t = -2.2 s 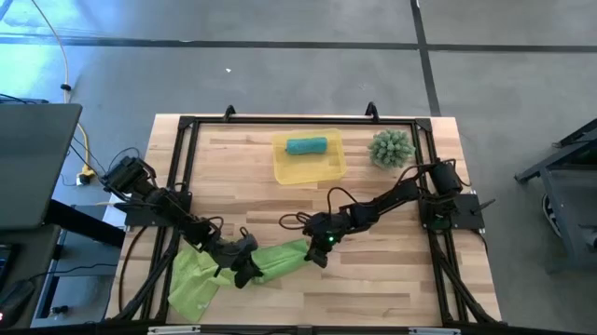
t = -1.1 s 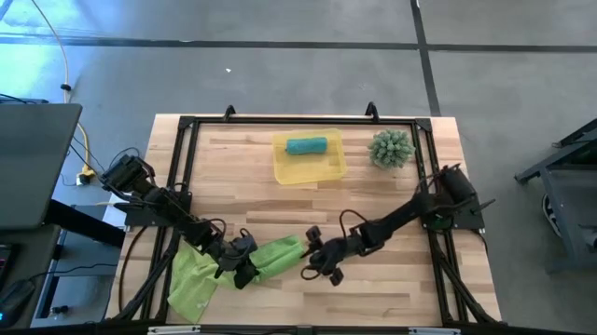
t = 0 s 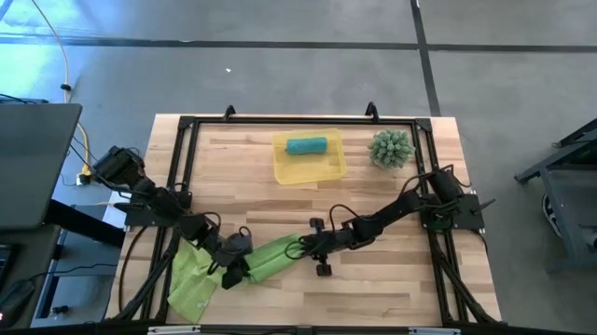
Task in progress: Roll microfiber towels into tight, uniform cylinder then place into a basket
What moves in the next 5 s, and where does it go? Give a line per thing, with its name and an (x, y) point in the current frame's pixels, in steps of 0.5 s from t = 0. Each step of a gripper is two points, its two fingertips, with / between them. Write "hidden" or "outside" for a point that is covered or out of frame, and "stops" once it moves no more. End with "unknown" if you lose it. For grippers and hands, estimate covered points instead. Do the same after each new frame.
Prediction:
robot's left gripper: (250, 272)/(250, 277) (252, 265)/(251, 271) (264, 280)/(262, 293) (264, 274)/(261, 286) (261, 270)/(261, 278) (259, 282)/(259, 282) stops
robot's right gripper: (306, 255)/(305, 253) (313, 270)/(313, 270) (311, 267)/(311, 267) (311, 266)/(311, 266) (311, 267)/(311, 267) (310, 271)/(310, 271) (309, 266)/(309, 266) (308, 265)/(307, 260) (313, 265)/(307, 256) (311, 258)/(306, 249) (308, 268)/(303, 259)

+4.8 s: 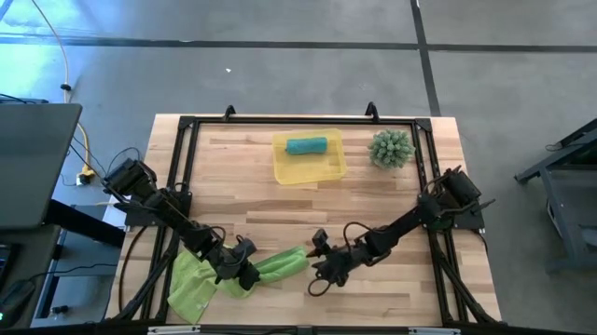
robot's left gripper: (256, 278)/(256, 279) (257, 279)/(257, 280) (254, 279)/(254, 279) (252, 277)/(253, 278) (253, 277)/(253, 278) (253, 277)/(253, 278) (252, 280)/(253, 281) (248, 273)/(249, 274) (249, 267)/(251, 272) (247, 256)/(247, 262) (256, 271)/(255, 276)
robot's right gripper: (311, 265)/(306, 256) (304, 267)/(301, 258) (307, 265)/(307, 265) (311, 266)/(306, 253) (306, 274)/(299, 260) (302, 272)/(297, 262) (301, 268)/(301, 267) (297, 263)/(297, 263) (302, 258)/(302, 258) stops

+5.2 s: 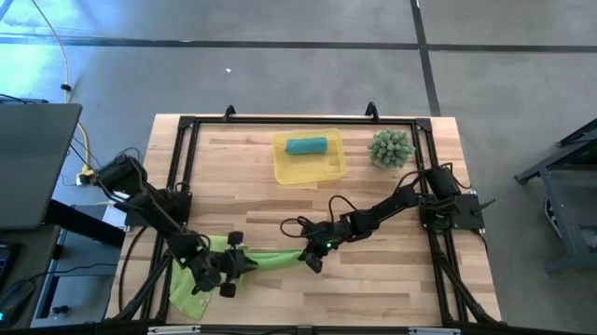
robot's left gripper: (257, 266)/(257, 269) (254, 260)/(254, 262) (256, 262)/(256, 263) (258, 263)/(258, 263) (259, 267)/(259, 268) (263, 266)/(262, 271) (274, 260)/(273, 269) stops
robot's right gripper: (302, 258)/(303, 258) (302, 258)/(302, 257) (305, 258)/(302, 248) (294, 269)/(290, 259) (297, 263)/(293, 252) (301, 261)/(301, 253) (302, 261)/(302, 255) (302, 261)/(301, 256) (295, 265)/(292, 251) (285, 264)/(282, 249) (287, 260)/(286, 253)

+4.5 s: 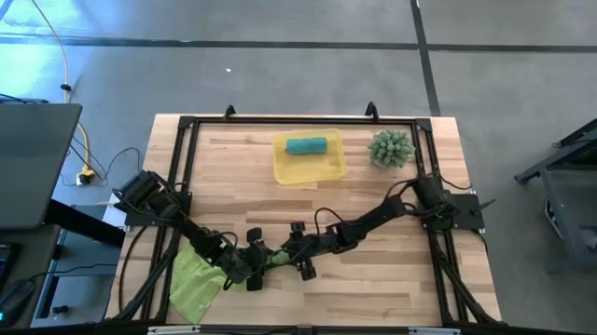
green microfiber towel: (279, 258) (278, 260) (287, 253) (297, 211) (301, 179) (304, 165) (306, 160) (309, 160) (310, 162) stops
robot's left gripper: (276, 254)/(276, 265) (275, 257)/(275, 267) (275, 255)/(274, 267) (272, 242)/(272, 255) (272, 238)/(272, 251) (271, 238)/(271, 251) (274, 229)/(274, 241) (276, 222)/(277, 235) (276, 223)/(277, 235) (276, 222)/(278, 235) (270, 255)/(271, 264)
robot's right gripper: (285, 264)/(282, 249) (287, 260)/(286, 253) (291, 259)/(291, 259) (302, 220)/(302, 219) (311, 158)/(311, 157) (305, 159)/(305, 158) (307, 160)/(307, 159) (309, 163)/(308, 151) (313, 161)/(312, 149) (320, 164)/(320, 152) (325, 191)/(323, 179)

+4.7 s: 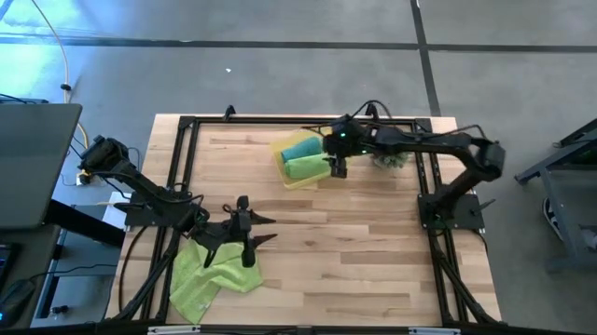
lime green towel with tag: (208, 277) (215, 275) (222, 273) (239, 266) (255, 259) (257, 258) (257, 258) (258, 258) (288, 262) stops
robot's left gripper: (276, 222)/(278, 234) (255, 274)/(255, 284) (246, 274)/(245, 284) (275, 251)/(275, 262) (305, 233)/(305, 243) (292, 237)/(292, 248) (260, 246)/(261, 256) (260, 247)/(262, 257) (295, 254)/(296, 265) (294, 247)/(293, 258) (280, 251)/(279, 262)
robot's right gripper: (322, 160)/(323, 147) (333, 224)/(326, 212) (348, 261)/(337, 249) (349, 262)/(338, 250) (348, 262)/(338, 250) (348, 262)/(338, 250) (348, 261)/(337, 249) (348, 261)/(337, 249) (335, 248)/(327, 234) (330, 247)/(324, 233) (330, 246)/(324, 232)

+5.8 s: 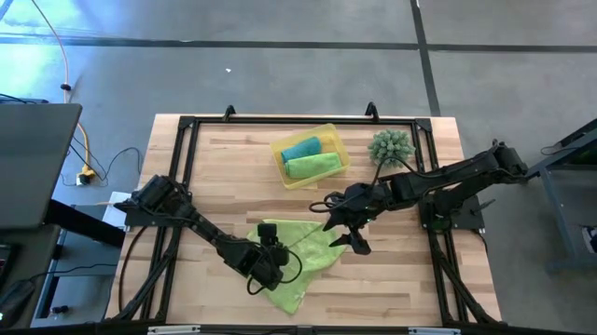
lime green towel with tag: (289, 262) (290, 261) (290, 260) (291, 260) (292, 261) (292, 261) (293, 261) (293, 261) (293, 260) (293, 259) (304, 224)
robot's left gripper: (282, 244)/(283, 254) (282, 244)/(282, 255) (282, 244)/(283, 251) (284, 244)/(284, 246) (282, 244)/(282, 244) (273, 239)/(273, 239) (274, 236)/(274, 236) (277, 226)/(277, 226) (278, 222)/(278, 222) (282, 219)/(282, 219) (274, 195)/(274, 195)
robot's right gripper: (329, 246)/(324, 232) (329, 246)/(324, 232) (330, 246)/(324, 232) (330, 246)/(324, 232) (335, 252)/(327, 238) (340, 252)/(334, 240) (338, 245)/(337, 236) (339, 245)/(339, 236) (338, 238)/(338, 238) (335, 236)/(335, 236) (342, 184)/(342, 184)

